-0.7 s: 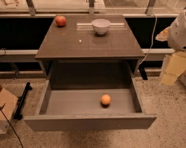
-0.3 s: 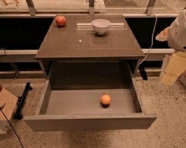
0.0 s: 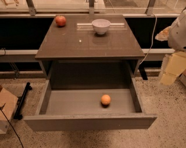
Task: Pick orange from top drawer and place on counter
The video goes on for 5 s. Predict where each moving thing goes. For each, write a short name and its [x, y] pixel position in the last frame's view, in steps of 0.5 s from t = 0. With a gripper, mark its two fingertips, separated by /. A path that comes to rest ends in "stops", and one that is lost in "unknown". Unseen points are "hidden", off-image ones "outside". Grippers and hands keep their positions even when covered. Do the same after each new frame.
robot gripper: [156, 38]/[162, 87] [145, 42]/[150, 89] [141, 44]/[145, 89] [132, 55]/[134, 97] [126, 61]/[126, 101] [121, 65]/[120, 103] [116, 66]/[115, 103] [112, 68]/[109, 102] [111, 71]/[107, 103] [111, 75]/[106, 104] [111, 80]/[106, 108]

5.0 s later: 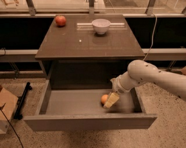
orange: [106, 100] [106, 99] [106, 98] [107, 91] [108, 79] [111, 62] [113, 45] [112, 36] [111, 35] [110, 37] [109, 40]
robot gripper: [111, 80]/[106, 108] [108, 87]/[105, 106] [106, 94]/[105, 103] [106, 86]/[106, 97] [107, 74]/[108, 86] [109, 56]/[110, 69] [111, 40]/[111, 52] [110, 33]/[109, 43] [109, 32]/[108, 40] [108, 34]/[107, 42] [108, 37]/[107, 44]

